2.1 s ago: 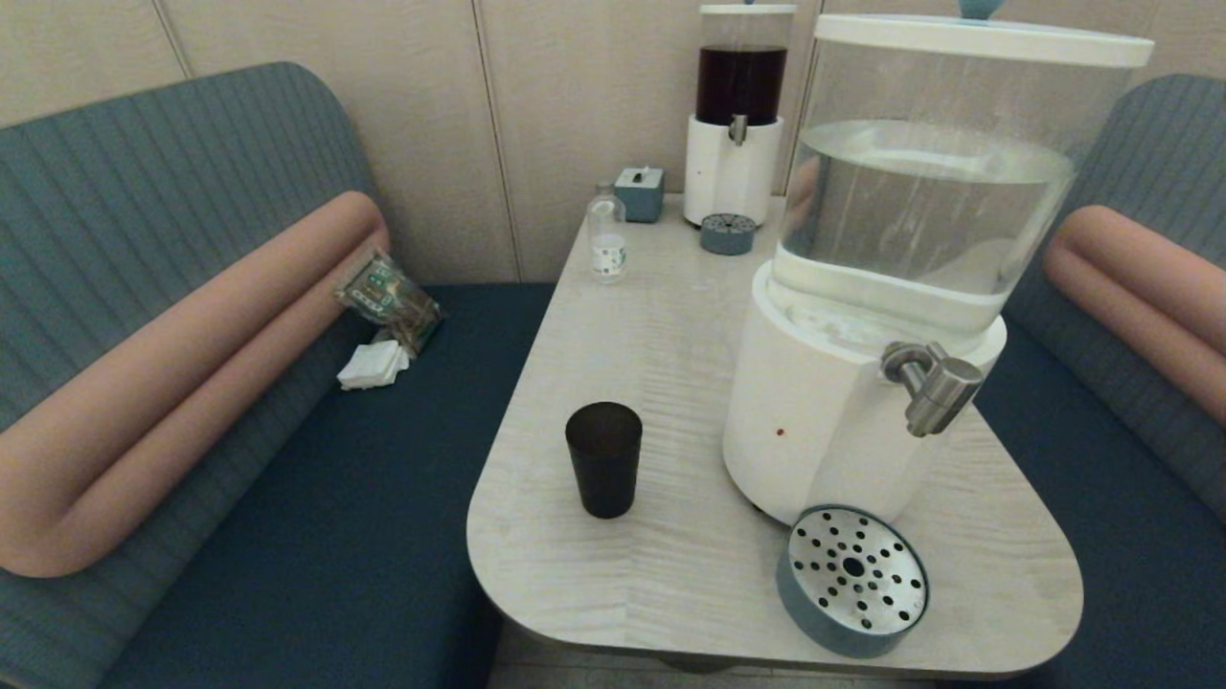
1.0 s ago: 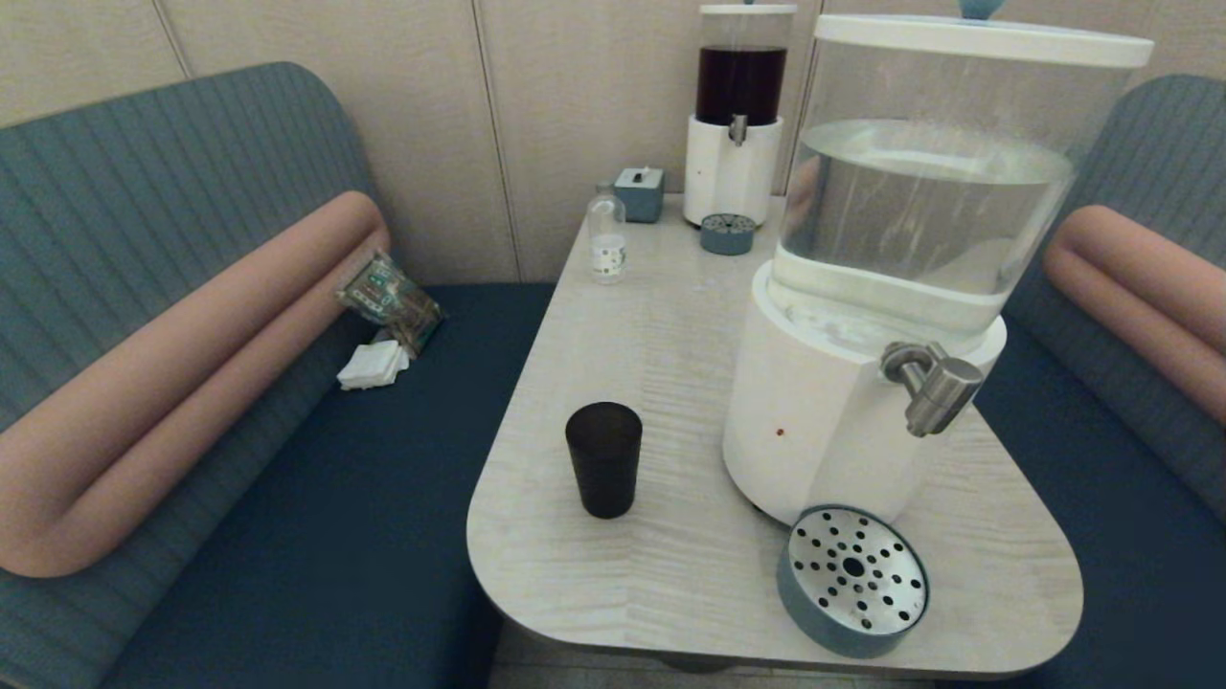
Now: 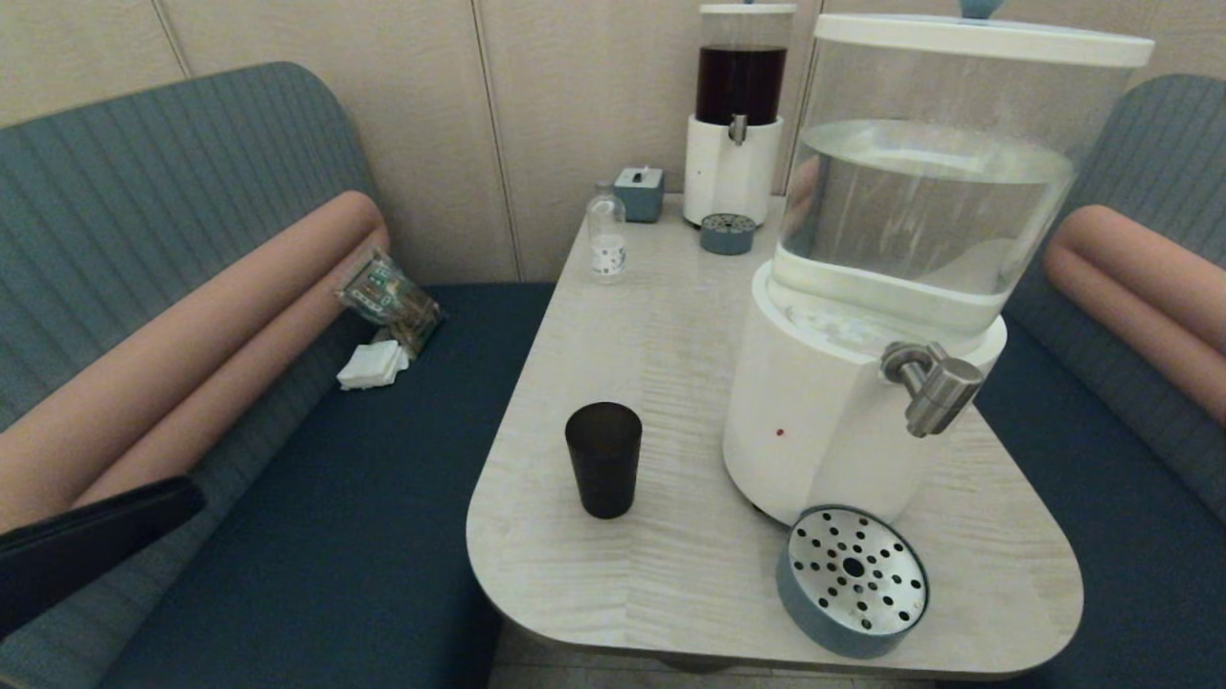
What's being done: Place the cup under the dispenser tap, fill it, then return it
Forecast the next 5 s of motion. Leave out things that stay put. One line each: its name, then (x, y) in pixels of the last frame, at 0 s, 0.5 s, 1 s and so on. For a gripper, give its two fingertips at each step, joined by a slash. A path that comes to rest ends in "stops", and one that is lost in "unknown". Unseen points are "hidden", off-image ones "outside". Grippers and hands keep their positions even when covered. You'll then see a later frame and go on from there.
robot's left gripper: (182, 480)/(182, 481) (371, 437)/(371, 438) (434, 486)/(434, 488) (451, 466)/(452, 467) (467, 468)/(467, 469) (475, 476)/(475, 477) (475, 479)/(475, 481) (475, 480)/(476, 481) (476, 479)/(477, 481) (494, 452)/(507, 491) (517, 434)/(535, 488)

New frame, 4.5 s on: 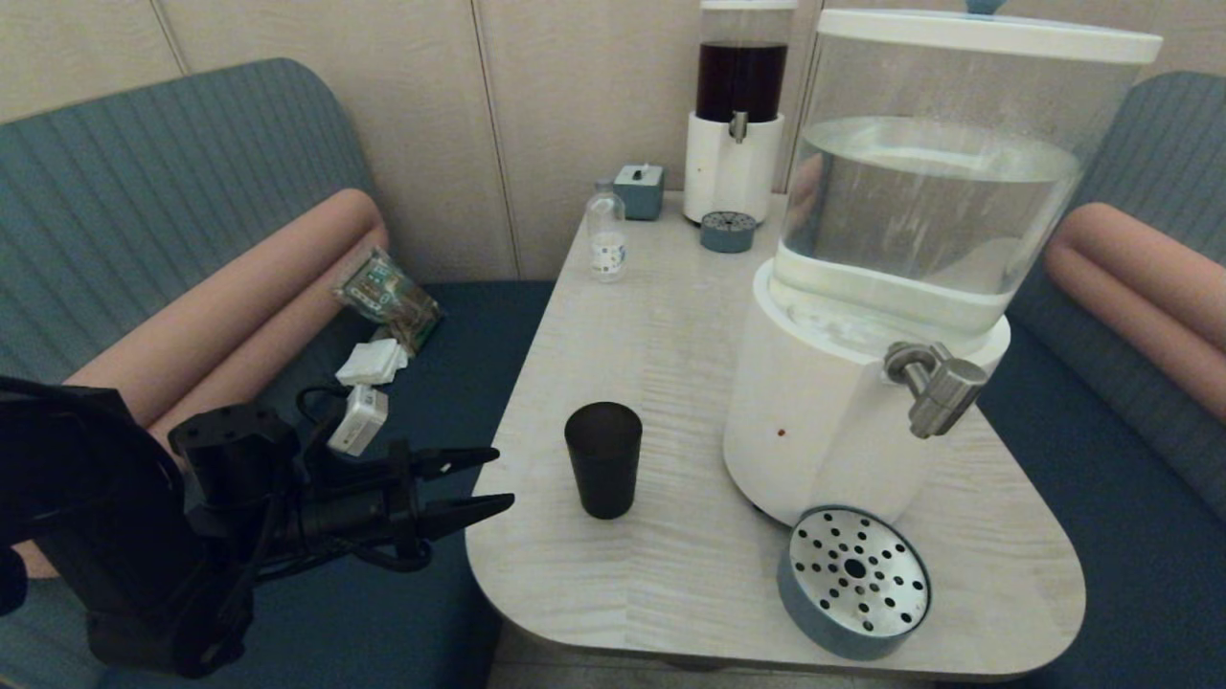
dark plastic cup: (605, 459) (605, 459) (605, 459) (605, 459) (605, 455) (605, 451) (603, 444) (603, 439) (607, 444) (636, 462) (694, 493)
robot's left gripper: (496, 450)/(509, 491) (519, 435)/(537, 489) (555, 436)/(577, 494) (569, 424)/(597, 480) (588, 417)/(620, 471) (591, 416)/(623, 469) (590, 412)/(624, 463) (598, 424)/(619, 455) (600, 423)/(620, 454) (633, 454)/(653, 500) (690, 474)/(712, 533)

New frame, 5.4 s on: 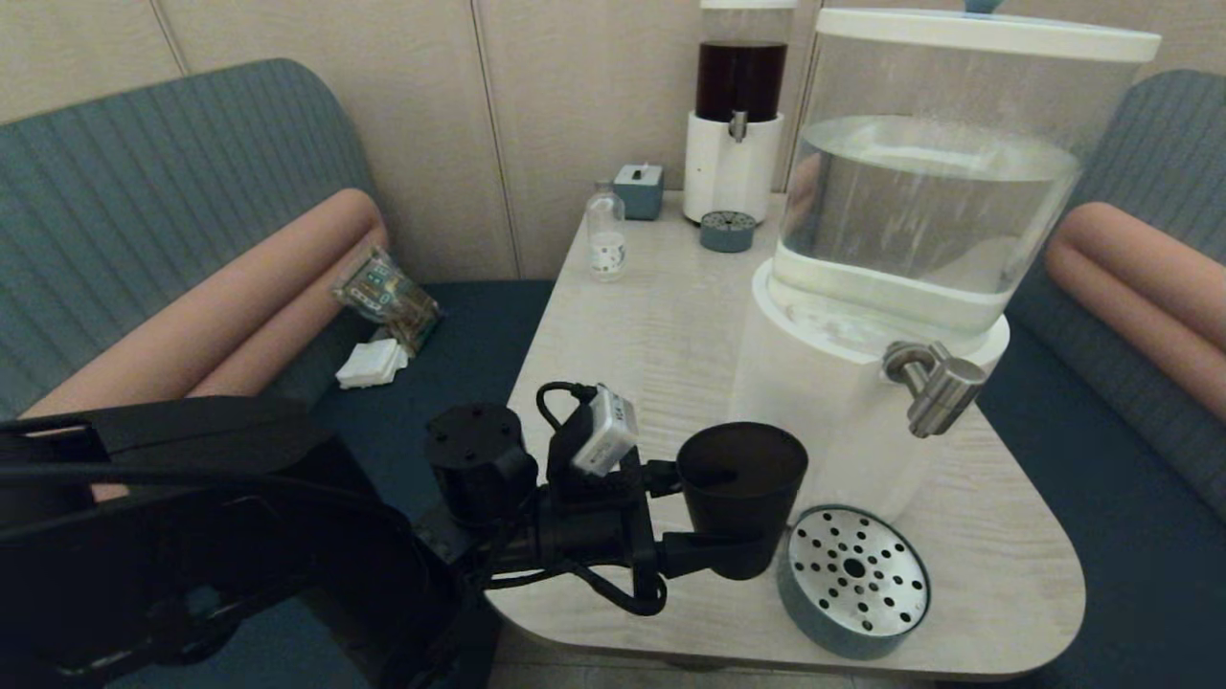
dark plastic cup: (739, 498) (792, 508) (831, 515) (841, 515) (848, 516) (855, 517) (863, 518) (872, 522) stops
robot's left gripper: (732, 471)/(756, 528) (778, 484)/(807, 541) (812, 487)/(846, 544) (823, 486)/(857, 541) (828, 486)/(861, 538) (829, 488)/(862, 540) (839, 495)/(872, 547) (852, 497)/(886, 549) (851, 498)/(885, 550) (850, 500)/(884, 552) (845, 495)/(889, 563)

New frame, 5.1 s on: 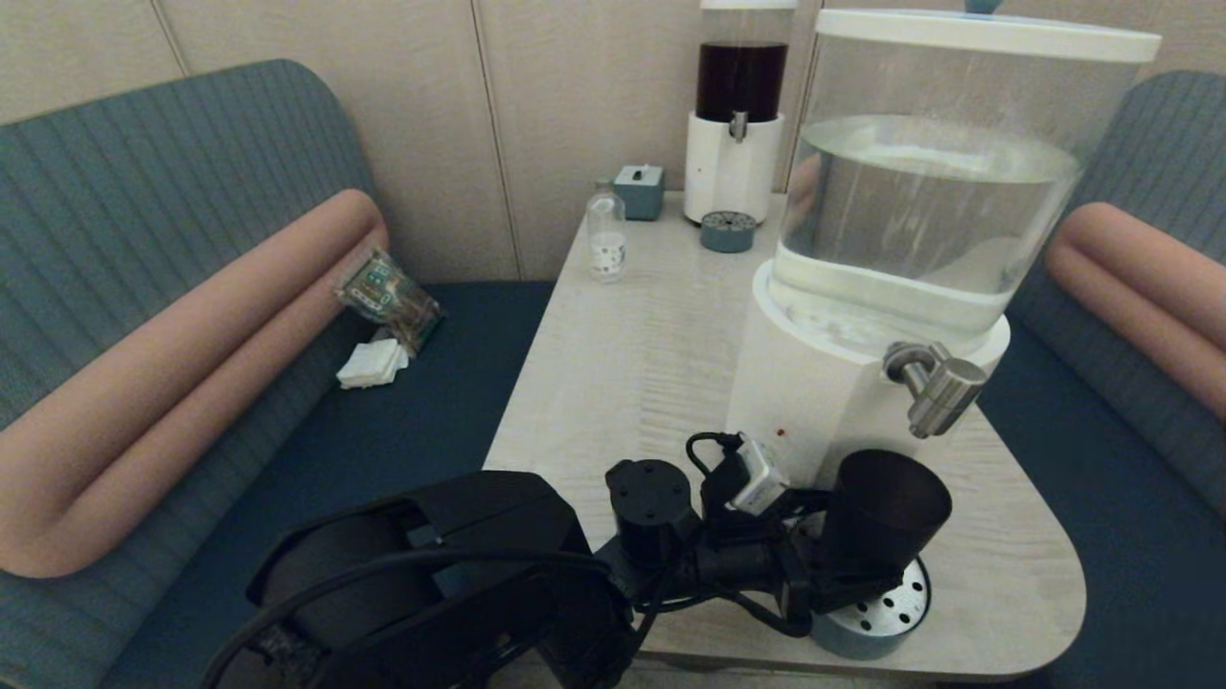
robot's left gripper: (844, 493)/(891, 565) (838, 485)/(895, 569) (830, 485)/(892, 578) (815, 492)/(879, 591) (798, 501)/(863, 604) (771, 522)/(836, 633) (630, 487)/(695, 579) (480, 370)/(498, 377) (201, 278)/(203, 278) outside outside

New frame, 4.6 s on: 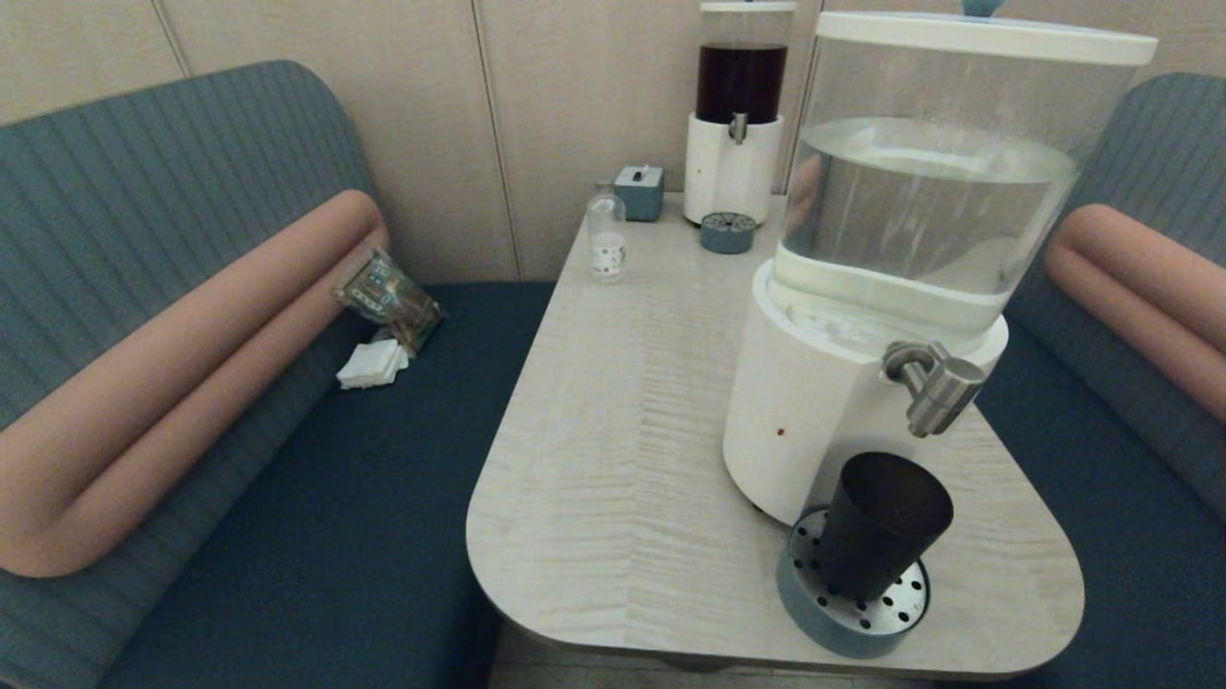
robot's right gripper: outside outside outside outside outside outside outside outside outside (1149, 343)/(1151, 344) (1025, 321)/(1027, 322)

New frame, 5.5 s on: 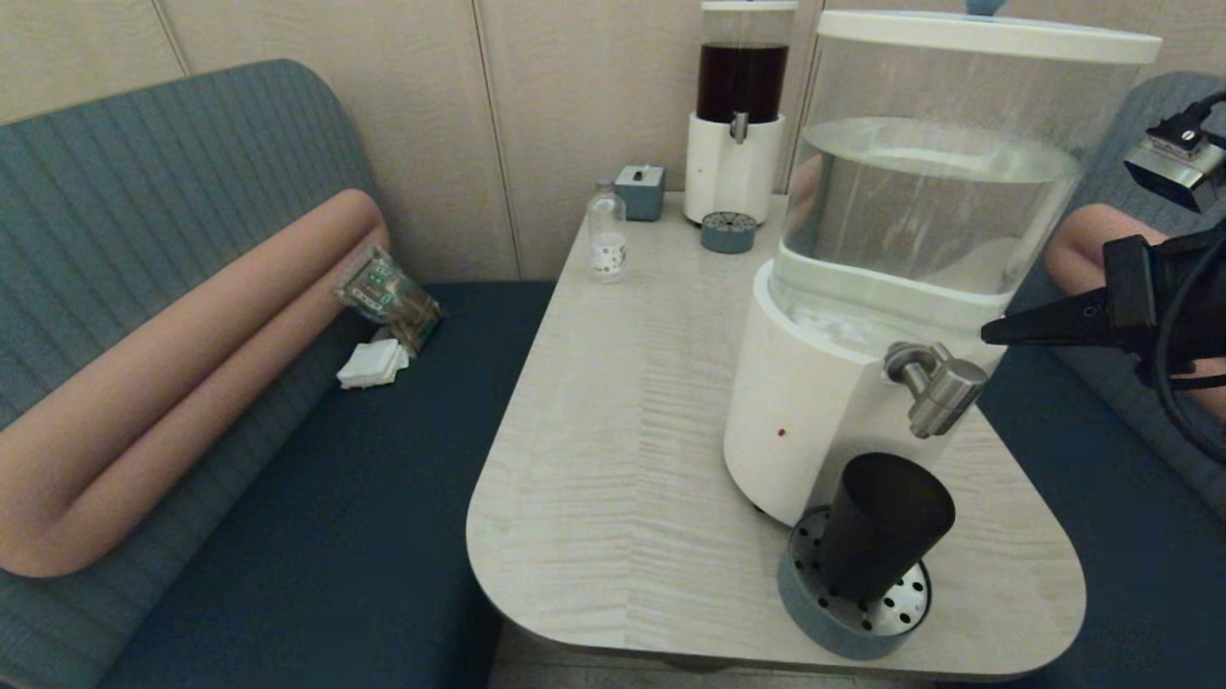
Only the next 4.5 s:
robot's right gripper: (995, 328)/(997, 329) (983, 345)/(984, 345) (964, 348)/(966, 349) (955, 344)/(956, 345) (939, 351)/(940, 352) (927, 352)/(928, 353) (923, 347)/(923, 348) (921, 354)/(922, 354) (956, 324)/(956, 324) (1091, 315)/(1090, 315)

